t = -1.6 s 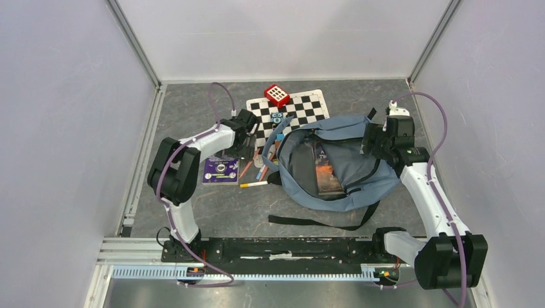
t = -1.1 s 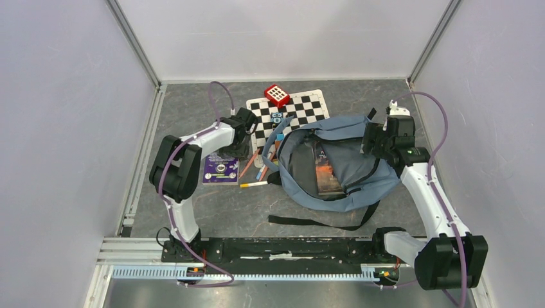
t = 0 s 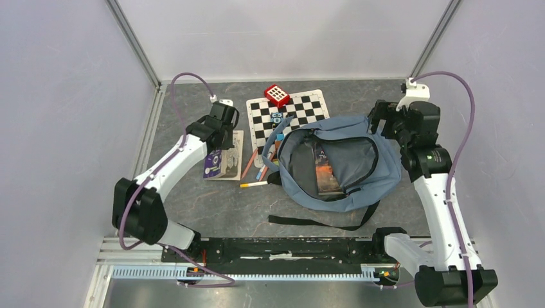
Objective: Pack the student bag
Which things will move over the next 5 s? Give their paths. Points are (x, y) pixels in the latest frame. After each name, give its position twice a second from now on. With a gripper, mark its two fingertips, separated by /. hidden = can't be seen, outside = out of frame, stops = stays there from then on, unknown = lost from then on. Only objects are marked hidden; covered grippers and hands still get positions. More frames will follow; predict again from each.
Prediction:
purple book: (223, 156) (230, 153) (236, 150) (244, 150) (245, 148) (246, 151) (252, 156) (272, 139) (300, 102) (282, 112) (283, 117)
robot's left gripper: (224, 144)/(224, 144) (219, 147)/(219, 147) (223, 144)/(223, 144) (232, 144)/(232, 144) (238, 143)/(238, 143) (241, 144)/(241, 144) (239, 145)/(253, 143) (236, 139)/(254, 135) (258, 116)/(269, 115) (272, 117)/(279, 117) (281, 122)/(282, 122)
robot's right gripper: (370, 118)/(398, 120) (298, 117)/(320, 113) (253, 132)/(272, 128) (238, 129)/(256, 129) (230, 126)/(249, 126) (231, 128)/(246, 126) (245, 132)/(246, 132) (265, 106)/(266, 106) (310, 76)/(311, 76) (297, 86)/(297, 85) (297, 91)/(307, 87)

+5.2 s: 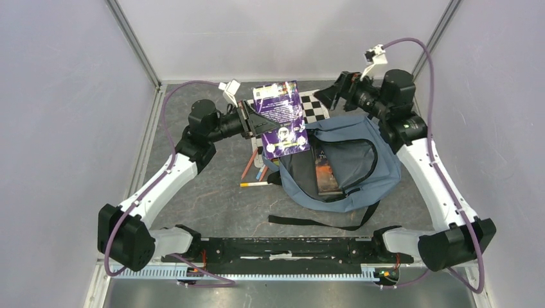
purple book: (281, 120) (286, 134) (288, 137) (290, 140) (297, 144) (315, 150) (318, 157) (328, 157) (330, 158) stops
robot's left gripper: (278, 125)/(279, 125) (282, 139)/(285, 137) (285, 142)/(288, 140) (286, 144)/(289, 142) (293, 149)/(296, 146) (311, 152)/(313, 150) (313, 162)/(315, 160) (331, 163)/(334, 161) (317, 164)/(335, 159) (315, 166)/(333, 162) (319, 165)/(339, 163)
robot's right gripper: (316, 93)/(336, 90) (346, 122)/(370, 113) (345, 150)/(366, 138) (345, 145)/(362, 134) (355, 118)/(355, 118) (355, 114)/(355, 114) (357, 108)/(357, 108) stops

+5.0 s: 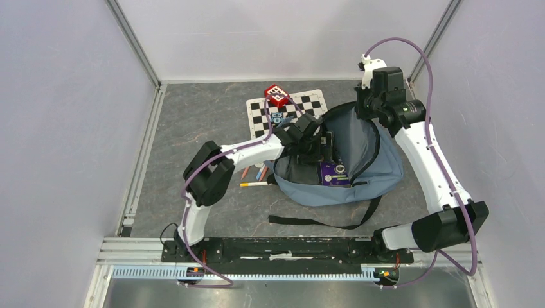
purple book: (333, 160) (330, 164) (326, 169) hidden hidden hidden hidden hidden hidden hidden hidden
robot's left gripper: (316, 164)/(337, 163) (267, 138)/(288, 135) (248, 149)/(269, 142) (251, 144)/(271, 139) (277, 142)/(297, 148) (344, 185)/(358, 201) (353, 189)/(365, 202) (359, 190)/(359, 190) (352, 186)/(354, 188) (344, 176)/(361, 187) (338, 181)/(349, 185)
robot's right gripper: (358, 108)/(358, 108) (344, 115)/(344, 115) (307, 134)/(307, 134) (272, 150)/(283, 144) (312, 123)/(337, 118) (360, 137)/(386, 139) (369, 144)/(395, 148) (370, 148)/(395, 150) (366, 153)/(392, 154) (365, 156)/(392, 157) (363, 157)/(390, 157)

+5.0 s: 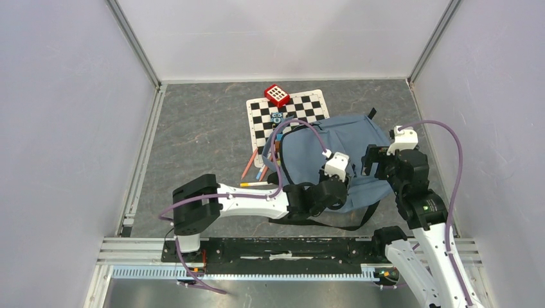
robot's left gripper: (338, 181)/(349, 185) (337, 186)/(347, 190) (339, 190)/(339, 190) (335, 191)/(335, 191) (340, 196)/(340, 196) (342, 198)/(342, 198) (342, 199)/(342, 199) (323, 191)/(323, 191) (290, 175)/(290, 175) (280, 168)/(280, 168) (283, 166)/(283, 166)
robot's right gripper: (363, 157)/(390, 157) (361, 159)/(388, 158) (358, 164)/(385, 163) (354, 177)/(379, 179) (358, 177)/(381, 187) (350, 188)/(369, 202) (352, 189)/(359, 194) (357, 189)/(357, 189) (358, 188)/(358, 188) (358, 180)/(364, 184) (338, 157)/(359, 152)

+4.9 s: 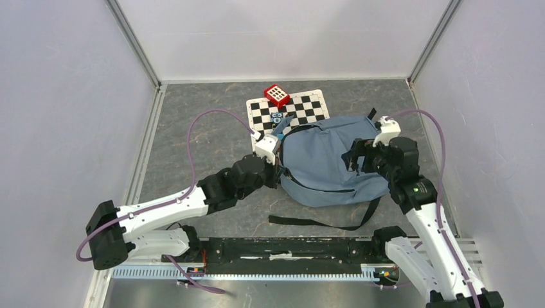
robot's left gripper: (284, 167)/(284, 167) (281, 166)/(281, 166) (280, 166)/(280, 166) (276, 162)/(276, 162) (276, 146)/(276, 146) (275, 135)/(275, 135) (281, 123)/(281, 123) (281, 125)/(281, 125) (282, 127)/(282, 127) (282, 127)/(282, 127) (289, 124)/(289, 124)
robot's right gripper: (342, 155)/(365, 153) (300, 186)/(312, 171) (295, 187)/(302, 178) (301, 178)/(301, 178) (304, 180)/(304, 180) (304, 186)/(304, 186) (308, 192)/(308, 192) (297, 182)/(315, 166) (283, 168)/(298, 156) (285, 163)/(285, 163) (289, 169)/(289, 169)

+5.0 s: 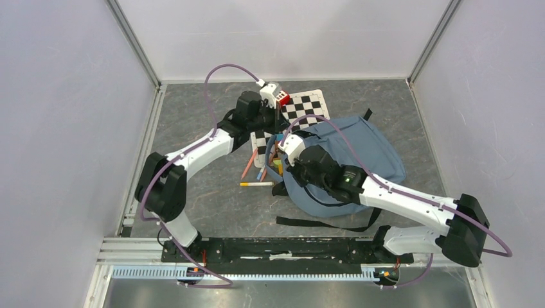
blue-grey backpack: (341, 166) (342, 169) (342, 170) (342, 170) (341, 171) (339, 172) (339, 172) (340, 171) (343, 160) (332, 152) (329, 152)
robot's left gripper: (289, 124)/(289, 124) (295, 125)/(295, 125) (305, 125)/(305, 125) (311, 122)/(311, 122) (297, 112)/(312, 111) (282, 112)/(301, 110) (285, 155)/(305, 153) (292, 166)/(297, 165) (312, 139)/(312, 139) (315, 106)/(315, 106) (297, 95)/(314, 100)
robot's right gripper: (289, 170)/(289, 170) (293, 179)/(293, 179) (295, 175)/(295, 175) (295, 168)/(295, 168) (285, 162)/(300, 148) (321, 132)/(345, 123) (337, 153)/(359, 149) (333, 160)/(341, 157) (344, 145)/(344, 145) (341, 133)/(341, 133) (325, 133)/(339, 134)

